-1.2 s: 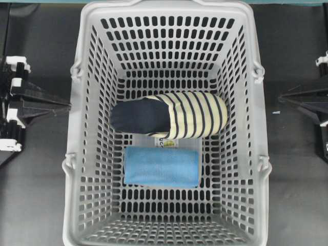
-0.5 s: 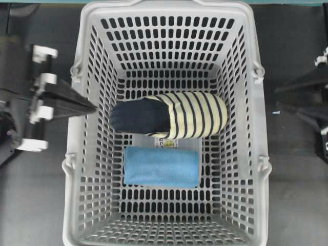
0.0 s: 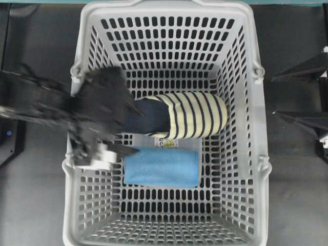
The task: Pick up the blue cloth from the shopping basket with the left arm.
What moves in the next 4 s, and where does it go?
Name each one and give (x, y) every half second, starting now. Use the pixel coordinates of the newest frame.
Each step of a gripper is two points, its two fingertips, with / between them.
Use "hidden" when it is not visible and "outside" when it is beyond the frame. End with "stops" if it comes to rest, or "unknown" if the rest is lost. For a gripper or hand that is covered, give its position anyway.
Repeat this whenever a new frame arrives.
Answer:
blue cloth: (161, 167) (161, 167) (161, 167) (162, 167) (163, 162) (164, 152) stops
robot's left gripper: (159, 113)/(153, 156) (184, 142)/(182, 179) (182, 150)/(180, 185) (183, 164)/(182, 172) (189, 155)/(189, 164) (189, 139)/(189, 149) (190, 141)/(190, 150) stops

